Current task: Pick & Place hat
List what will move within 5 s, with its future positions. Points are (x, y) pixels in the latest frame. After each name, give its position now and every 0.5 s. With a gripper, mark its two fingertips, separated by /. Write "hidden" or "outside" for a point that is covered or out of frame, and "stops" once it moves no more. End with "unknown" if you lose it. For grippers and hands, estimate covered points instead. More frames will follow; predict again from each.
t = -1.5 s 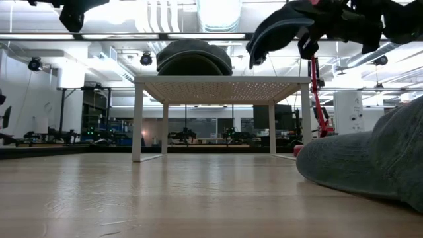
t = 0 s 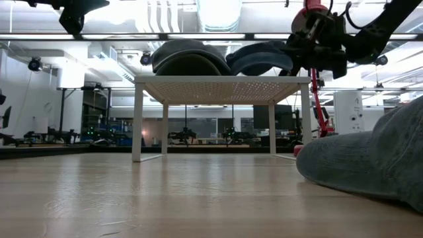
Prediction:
dark navy baseball cap: (260, 60) (262, 61) (263, 61) (264, 62) (264, 63) (264, 66) (263, 69) (261, 69) (259, 70) stops
robot's right gripper: (272, 50)/(272, 51) (272, 53)/(272, 53) (274, 46)/(272, 52) (274, 47)/(272, 54) (273, 53)/(273, 58) (277, 69)/(277, 76) (276, 72)/(277, 84) (276, 76)/(277, 87) (271, 73)/(272, 83) (277, 76)/(277, 87) (278, 74)/(278, 85)

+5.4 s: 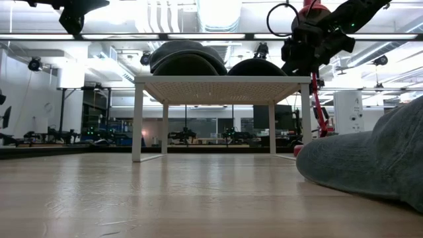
robot's right gripper: (278, 74)/(279, 85) (285, 75)/(286, 91) (292, 72)/(294, 88) (296, 77)/(303, 86) (284, 86)/(289, 92) (275, 81)/(279, 87) (261, 87)/(264, 92) (252, 88)/(255, 93) (255, 55)/(257, 61) (300, 14)/(299, 26) (368, 18)/(369, 31)

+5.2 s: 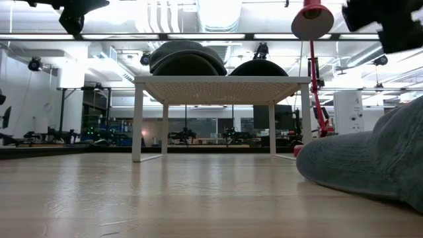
dark navy baseball cap: hidden hidden hidden hidden hidden hidden hidden (411, 119) (398, 95) (383, 55) (356, 21)
robot's right gripper: (389, 37)/(393, 49) outside outside outside outside outside outside outside outside (407, 42)/(407, 42) (362, 5)/(362, 6)

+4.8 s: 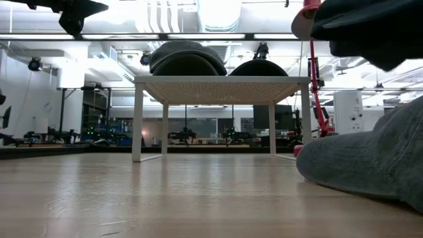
dark navy baseball cap: (375, 30) (327, 12) (282, 17) (263, 31) (262, 45) (260, 55) (259, 58) stops
robot's right gripper: (384, 18)/(385, 19) outside (281, 6)/(281, 6) (260, 28)/(260, 28) (260, 38)/(260, 38) (255, 53)/(256, 53) (255, 55)/(255, 55) (254, 55)/(258, 57) (249, 50)/(257, 54) stops

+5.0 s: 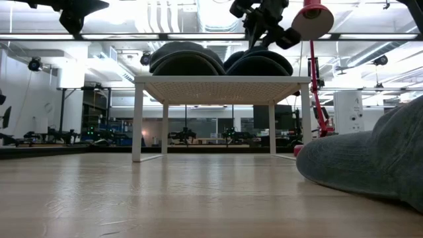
grey denim baseball cap: (383, 157) (383, 157) (383, 157) (383, 157) (383, 157) (383, 157) (383, 157) (383, 157) (384, 159) (381, 158) (368, 140)
robot's left gripper: (118, 4)/outside (118, 4)/outside (118, 5)/outside (117, 7)/outside (118, 7)/outside (118, 5)/outside (117, 2)/outside (117, 1)/outside (117, 1)/outside (117, 1)/outside outside
robot's right gripper: (252, 49)/(259, 54) (257, 34)/(264, 39) (260, 13)/(263, 19) outside outside outside outside outside outside outside outside

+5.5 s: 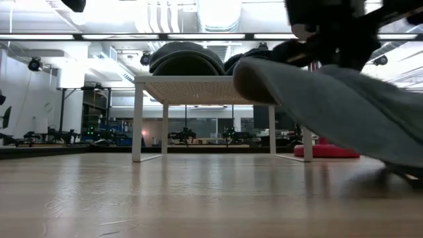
grey denim baseball cap: (350, 112) (299, 133) (228, 138) (201, 146) (208, 153) (214, 161) stops
robot's right gripper: (343, 100)/(343, 100) (292, 121)/(292, 121) (225, 119)/(225, 119) (222, 117)/(222, 117) (233, 103)/(226, 106) (250, 92)/(241, 96) (294, 65)/(288, 70) (324, 38)/(320, 42) outside/(328, 6) outside outside/(358, 2)

